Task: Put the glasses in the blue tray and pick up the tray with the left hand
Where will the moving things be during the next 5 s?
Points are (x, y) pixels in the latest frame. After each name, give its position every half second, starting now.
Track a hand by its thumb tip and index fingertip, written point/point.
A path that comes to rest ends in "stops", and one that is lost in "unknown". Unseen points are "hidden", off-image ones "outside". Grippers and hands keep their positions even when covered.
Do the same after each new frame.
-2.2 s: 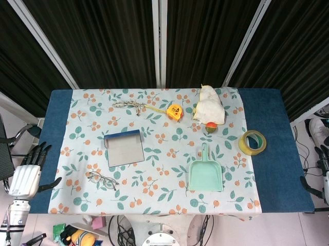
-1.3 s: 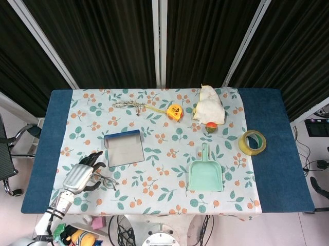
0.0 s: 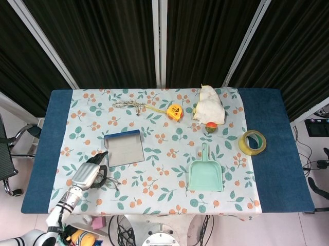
thin-framed eyeglasses: (105, 180) (108, 177) (118, 165) (127, 151) (125, 141) (123, 142) (123, 142) (123, 143) (124, 142) (121, 138) (120, 137)
left robot hand: (105, 178)/(105, 176) (108, 174)/(107, 172) (117, 163)/(117, 160) (126, 150)/(126, 147) (126, 142)/(124, 139) (122, 142)/(120, 138) (121, 141)/(119, 136) (125, 141)/(124, 115) (125, 142)/(123, 116) (120, 135)/(117, 108) (123, 144)/(123, 116)
right robot hand: (309, 178)/(324, 148) (309, 178)/(324, 148) (314, 179)/(326, 150) (320, 179)/(328, 151) (325, 178)/(328, 152) (325, 179)/(328, 152) (323, 179)/(328, 152) stops
human hand: outside outside outside outside outside outside (12, 175)/(15, 169) outside outside (10, 173)/(20, 172) (22, 145)/(31, 142)

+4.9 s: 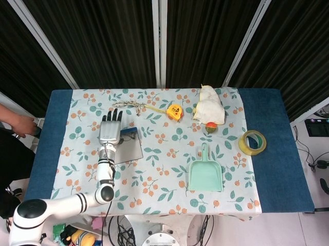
thin-framed eyeglasses: (120, 137) (120, 137) (120, 137) (120, 137) (120, 139) (122, 142) (122, 149) (120, 152) (116, 153) hidden hidden
blue folding glasses case: (122, 146) (122, 146) (122, 146) (122, 146) (120, 143) (121, 145) (122, 151) (118, 154) (115, 154) (117, 152) (115, 155)
left robot hand: (123, 138)/(122, 111) (124, 167)/(128, 137) (122, 166)/(127, 141) (123, 161)/(125, 147) (119, 155)/(121, 150) (120, 153)/(122, 147) (119, 154)/(120, 146) (115, 155)/(116, 146) (114, 153)/(117, 143) (121, 150)/(125, 142) (121, 148)/(128, 129)
human hand: (25, 137)/(34, 134) (11, 178)/(15, 173) outside (7, 190)/(13, 184) (3, 190)/(7, 185) outside outside (3, 190)/(9, 186) outside (2, 181)/(7, 178) (2, 181)/(7, 178)

